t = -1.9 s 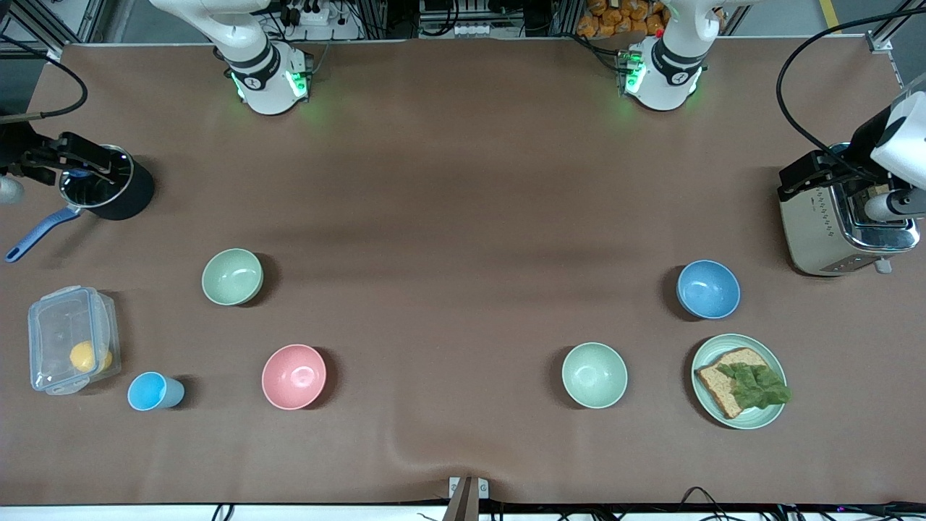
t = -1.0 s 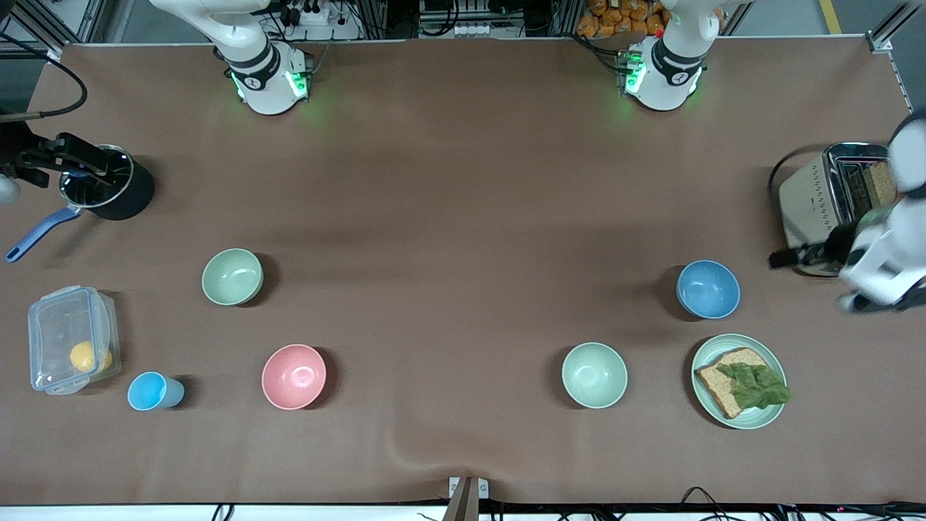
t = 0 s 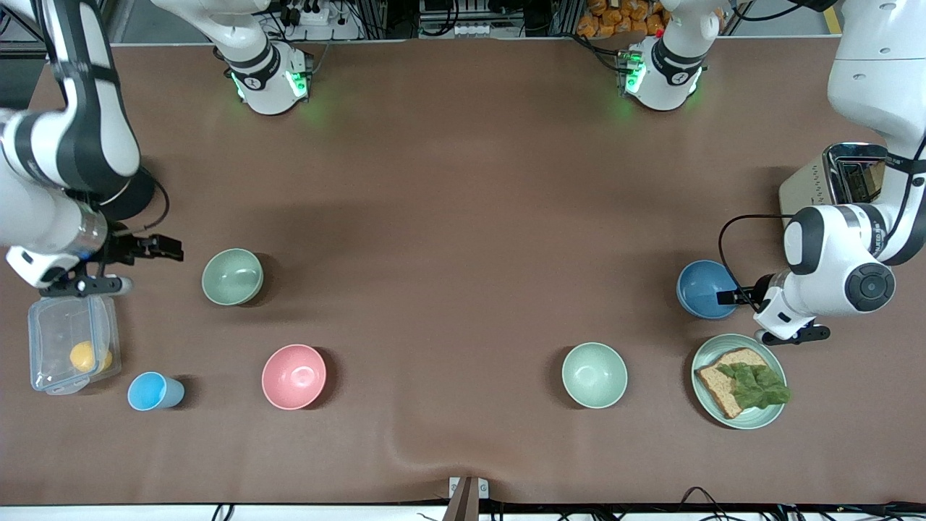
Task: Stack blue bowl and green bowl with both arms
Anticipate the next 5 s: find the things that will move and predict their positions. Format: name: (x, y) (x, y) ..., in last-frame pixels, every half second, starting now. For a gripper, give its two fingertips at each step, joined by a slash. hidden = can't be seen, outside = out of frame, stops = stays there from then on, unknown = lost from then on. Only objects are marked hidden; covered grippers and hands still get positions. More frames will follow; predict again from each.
green bowl: (231, 276) (231, 276) (231, 276) (237, 276) (255, 274) (353, 274) (438, 274) (484, 274) stops
blue bowl: (708, 289) (708, 289) (709, 295) (708, 296) (705, 298) (700, 299) (689, 298) (665, 295) (620, 290) (565, 284) (527, 284)
robot's left gripper: (722, 298)/(760, 293) (726, 295)/(745, 292) (734, 294)/(736, 293) (734, 294)/(736, 294) (731, 296)/(733, 296) (721, 297)/(723, 296) (721, 295)/(724, 295) (693, 294)/(695, 294) (656, 287)/(658, 287) (595, 278)/(597, 277) (555, 279)/(557, 278)
robot's right gripper: (135, 261)/(180, 257) (168, 294)/(208, 289) (191, 291)/(226, 286) (212, 285)/(220, 283) (230, 281)/(233, 280) (312, 280)/(315, 279) (419, 269)/(421, 269) (466, 265)/(469, 266) (451, 268)/(475, 282) (415, 268)/(439, 298) (424, 279)/(442, 313)

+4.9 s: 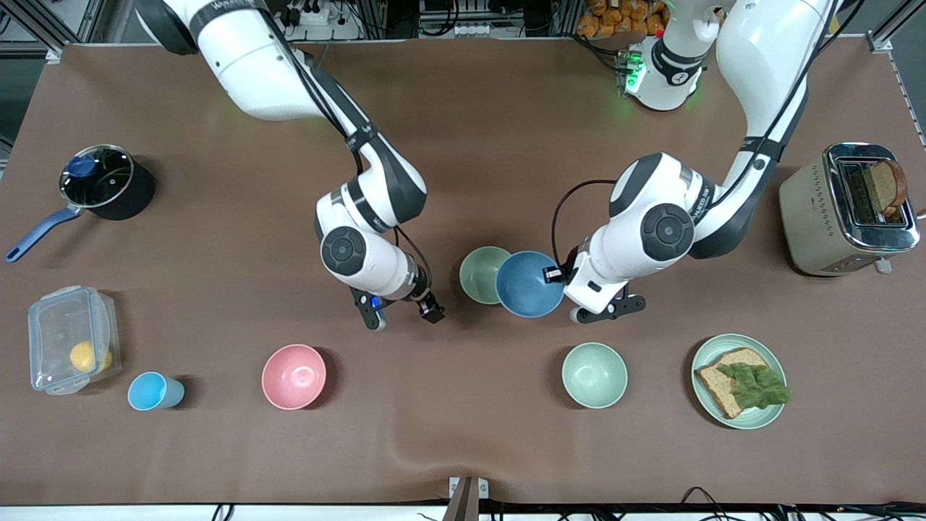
blue bowl: (530, 284) (513, 285) (506, 281) (499, 276) (492, 272) stops
robot's left gripper: (557, 278)/(559, 277) (538, 279)/(540, 279) (529, 275)/(531, 274) (528, 268)/(530, 267) (519, 264)/(521, 264) (518, 263)/(520, 263) (517, 265)/(519, 264) (513, 265)/(515, 264) (507, 267)/(519, 264) (510, 291)/(547, 280) (643, 265)/(692, 250)
robot's right gripper: (423, 276)/(441, 310) (440, 280)/(456, 314) (440, 282)/(455, 317) (433, 278)/(448, 313) (427, 278)/(433, 315) (438, 274)/(441, 312) (443, 275)/(445, 312) (448, 275)/(451, 312) (449, 275)/(452, 312) (446, 275)/(449, 312) (432, 279)/(441, 314)

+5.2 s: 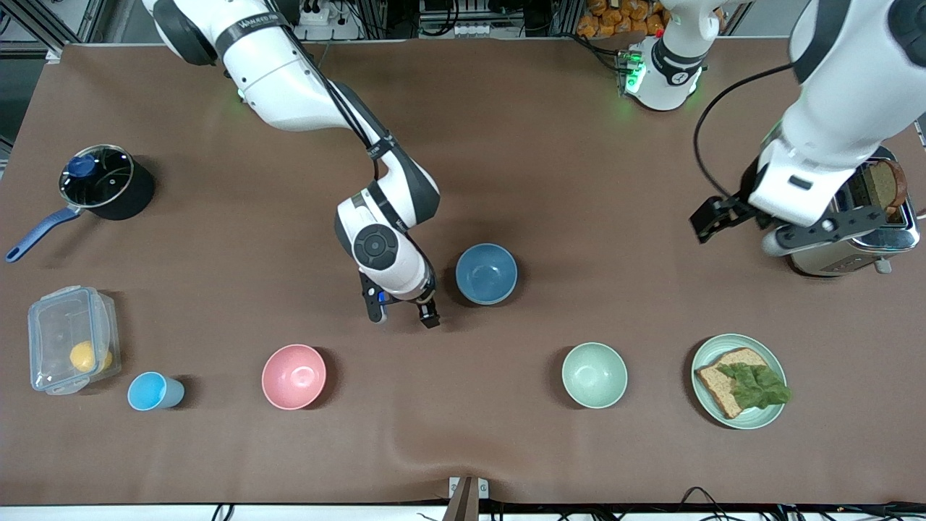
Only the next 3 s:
robot's left gripper: (698, 240)/(753, 227) (734, 223)/(791, 210) (750, 195)/(808, 184) (757, 182)/(817, 176) stops
robot's right gripper: (426, 281)/(436, 317) (383, 298)/(406, 330) (293, 294)/(332, 310) (165, 255)/(215, 255) (95, 195)/(153, 193) (77, 202)/(137, 200) (74, 203)/(134, 201)

